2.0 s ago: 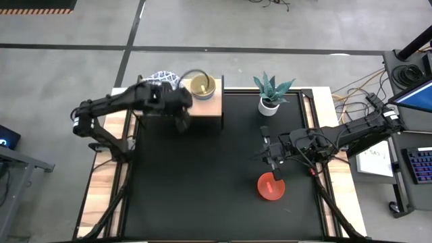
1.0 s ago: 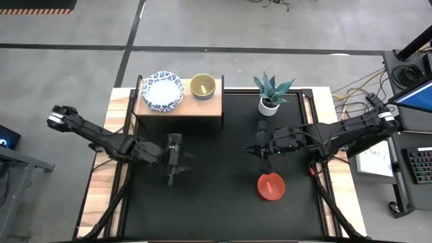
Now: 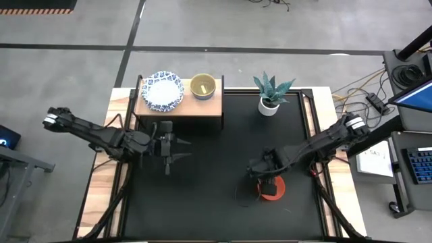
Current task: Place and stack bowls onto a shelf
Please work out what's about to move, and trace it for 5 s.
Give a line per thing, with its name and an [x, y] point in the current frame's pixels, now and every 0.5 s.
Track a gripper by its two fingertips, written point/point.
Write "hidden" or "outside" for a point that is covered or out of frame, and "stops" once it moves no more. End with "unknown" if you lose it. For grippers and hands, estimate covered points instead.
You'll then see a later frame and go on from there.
red bowl: [271, 186] [271, 186] [273, 186] [282, 182] [291, 179] [292, 178] [292, 178] [287, 178] [263, 177] [260, 176] [251, 170]
left gripper: [192, 143]/[192, 154] [188, 142]/[188, 153] [190, 144]/[190, 155] [195, 150]/[195, 161] [200, 157]/[199, 167] [201, 157]/[201, 167] [202, 155]/[202, 166] [203, 154]/[203, 165] [205, 153]/[205, 164] [205, 153]/[205, 163] [196, 145]/[197, 156]
right gripper: [255, 179]/[251, 171] [263, 185]/[255, 178] [265, 183]/[259, 178] [254, 176]/[249, 169] [243, 168]/[239, 161] [246, 167]/[242, 160] [258, 170]/[253, 163] [280, 176]/[275, 173] [267, 169]/[265, 166] [263, 168]/[261, 164] [252, 161]/[250, 157]

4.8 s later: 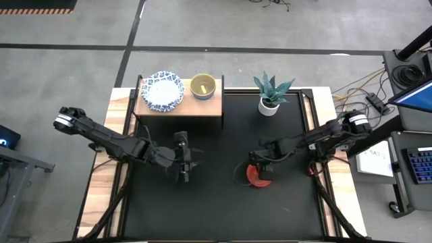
red bowl: [260, 174] [237, 163] [222, 86] [211, 80] [204, 80] [203, 84] stops
left gripper: [204, 151]/[204, 162] [185, 136]/[187, 146] [181, 136]/[182, 146] [181, 136]/[182, 146] [181, 136]/[182, 146] [180, 138]/[182, 148] [176, 140]/[177, 149] [168, 139]/[168, 146] [165, 140]/[164, 145] [169, 144]/[169, 148] [169, 150]/[169, 155]
right gripper: [261, 165]/[259, 162] [239, 154]/[237, 151] [228, 77]/[227, 74] [218, 74]/[217, 70] [211, 75]/[210, 71] [208, 80]/[206, 74] [210, 94]/[208, 86] [219, 120]/[218, 115] [233, 137]/[232, 133] [256, 137]/[254, 133] [267, 138]/[266, 134]

